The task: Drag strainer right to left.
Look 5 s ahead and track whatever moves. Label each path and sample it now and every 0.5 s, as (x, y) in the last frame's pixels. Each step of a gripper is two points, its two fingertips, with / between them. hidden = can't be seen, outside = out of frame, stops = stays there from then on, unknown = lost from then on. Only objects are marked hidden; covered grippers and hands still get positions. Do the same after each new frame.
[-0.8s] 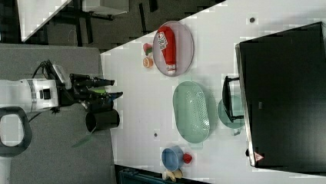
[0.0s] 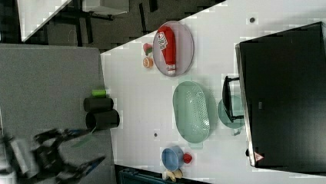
green oval strainer: (193, 112) (193, 112) (193, 112) (193, 112) (188, 112) (183, 112) (173, 115) (164, 115) (156, 114) (148, 113) (141, 113)
black robot gripper: (92, 131)/(106, 157) (124, 119)/(135, 142) (157, 106)/(165, 128) (185, 96)/(191, 116) (188, 101)/(193, 120) (188, 105)/(191, 123) (176, 107)/(178, 124) (166, 107)/(168, 124) (157, 106)/(159, 123) (148, 105)/(150, 122) (141, 106)/(143, 122)

